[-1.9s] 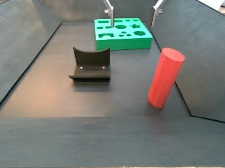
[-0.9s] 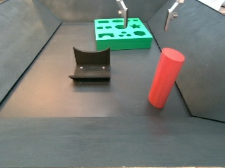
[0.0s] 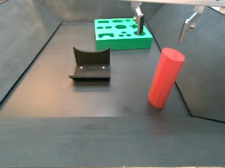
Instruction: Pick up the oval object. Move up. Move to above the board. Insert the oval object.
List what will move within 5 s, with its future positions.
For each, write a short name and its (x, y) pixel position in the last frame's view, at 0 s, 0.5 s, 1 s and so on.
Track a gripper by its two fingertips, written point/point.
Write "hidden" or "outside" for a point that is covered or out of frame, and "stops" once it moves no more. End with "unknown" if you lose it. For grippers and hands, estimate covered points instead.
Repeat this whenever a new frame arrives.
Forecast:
red oval peg: (166, 78) (166, 78) (166, 78) (166, 78) (166, 78) (166, 78) (166, 78) (165, 78) (166, 78) (168, 77) (174, 64)
gripper: (142, 34)/(178, 40) (150, 39)/(186, 48) (156, 43)/(191, 56) (162, 46)/(195, 62) (163, 49)/(189, 68) (165, 53)/(183, 74) (159, 59)/(178, 81) (162, 71)/(170, 80) (162, 70)/(170, 80) (164, 71)/(173, 80) (170, 55)/(180, 65)

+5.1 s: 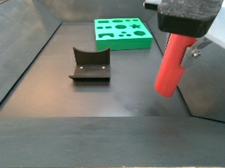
red oval peg: (175, 61) (179, 42) (185, 19) (178, 7) (161, 2) hidden hidden hidden hidden hidden hidden
gripper: (171, 52)/(181, 62) (175, 32)/(187, 40) outside/(201, 2) outside outside outside outside outside outside outside outside

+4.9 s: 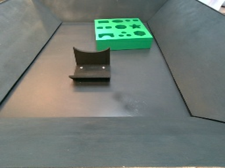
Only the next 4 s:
red oval peg: hidden hidden (118, 1) (118, 1) (117, 2) (117, 3) (117, 5) (117, 7) (116, 9)
gripper: outside outside outside outside outside outside outside (113, 0)/outside (111, 4)/(119, 4)

